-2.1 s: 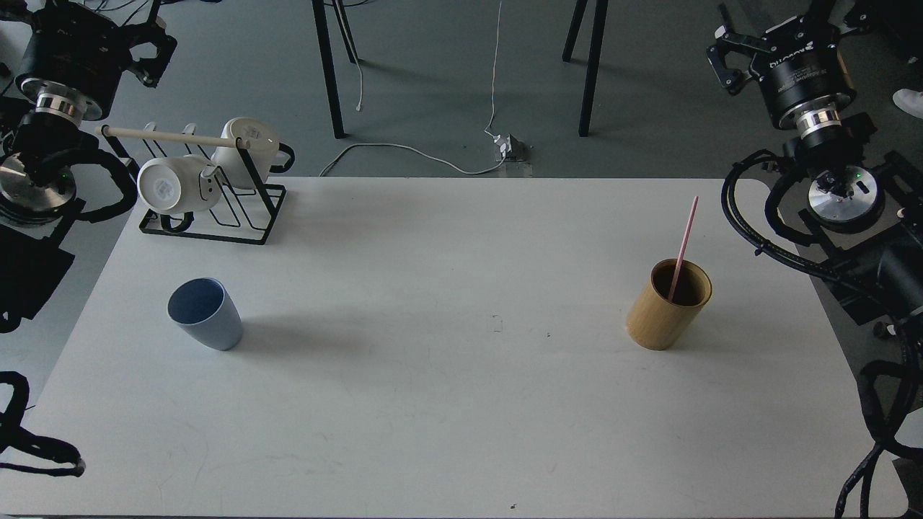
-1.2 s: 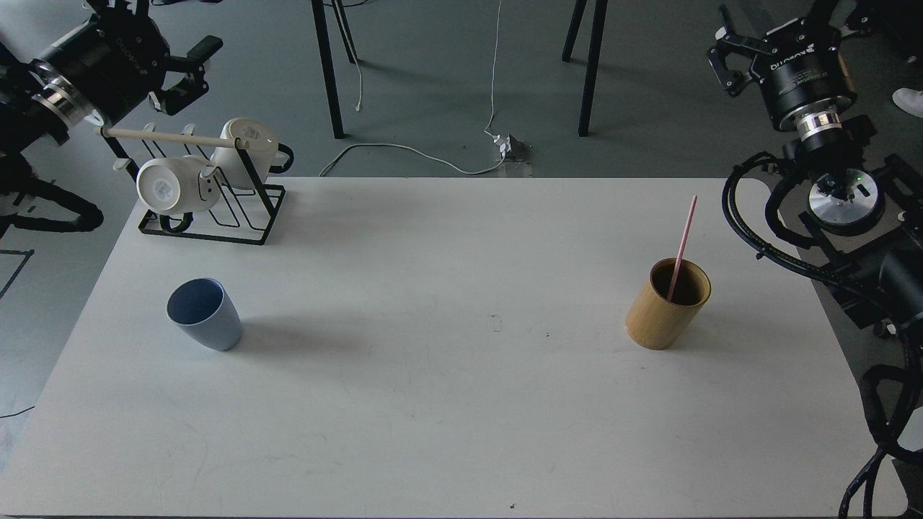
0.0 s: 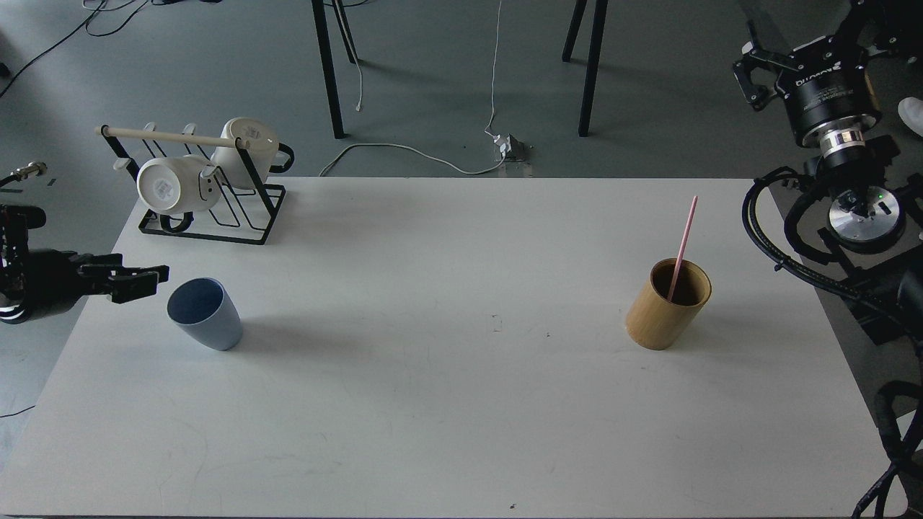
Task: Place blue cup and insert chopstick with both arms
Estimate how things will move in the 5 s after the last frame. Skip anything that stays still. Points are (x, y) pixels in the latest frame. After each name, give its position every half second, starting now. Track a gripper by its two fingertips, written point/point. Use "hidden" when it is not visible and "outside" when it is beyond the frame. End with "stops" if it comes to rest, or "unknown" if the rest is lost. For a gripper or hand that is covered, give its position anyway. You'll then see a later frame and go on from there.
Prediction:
blue cup: (205, 314) (205, 314) (208, 314) (239, 305) (349, 258) (475, 283) (481, 311) (475, 318) stops
robot's left gripper: (156, 270)/(114, 259) (189, 285)/(156, 276) (190, 297)/(175, 292) (193, 286)/(191, 286) (303, 218)/(302, 217) (465, 254)/(464, 252) (468, 285)/(466, 283) (465, 294)/(459, 286) (468, 281)/(437, 250) (435, 66)/(409, 100) outside
robot's right gripper: outside/(753, 17) outside/(753, 18) outside/(756, 17) outside/(758, 16) outside outside outside outside outside outside (786, 35)/(797, 88)

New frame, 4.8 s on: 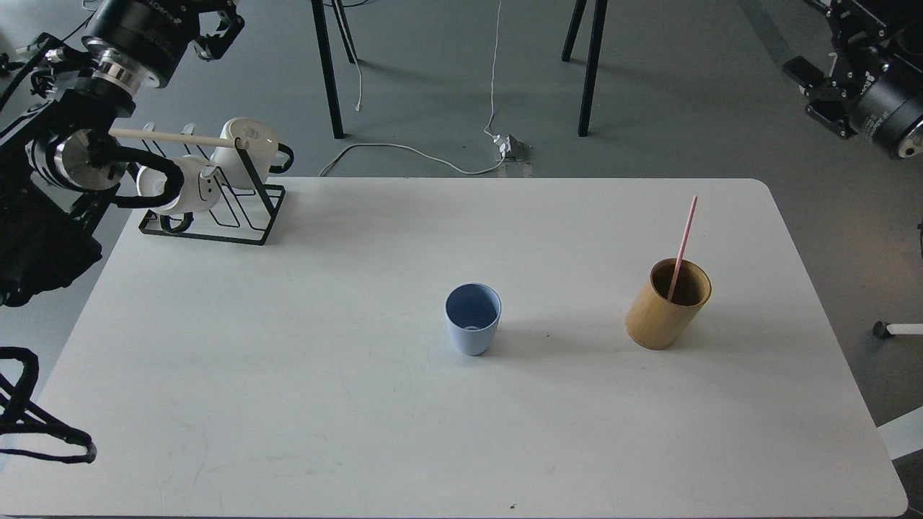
pink chopstick: (679, 262) (679, 262) (679, 262) (679, 262) (692, 249) (713, 104) (559, 159) (480, 232) (485, 270) (479, 287) (480, 287)
robot's left gripper: outside outside/(195, 44) (127, 12)/(202, 56) (119, 18)/(194, 61) (116, 15)/(192, 58) stops
robot's right gripper: outside/(788, 60) (748, 127)/(784, 149) (673, 221)/(704, 221) (667, 239)/(676, 238) (681, 232)/(682, 232) (736, 64)/(737, 64) (507, 126)/(507, 125) (467, 211)/(467, 211) (476, 252)/(479, 251) (466, 257)/(492, 250) outside/(581, 29)

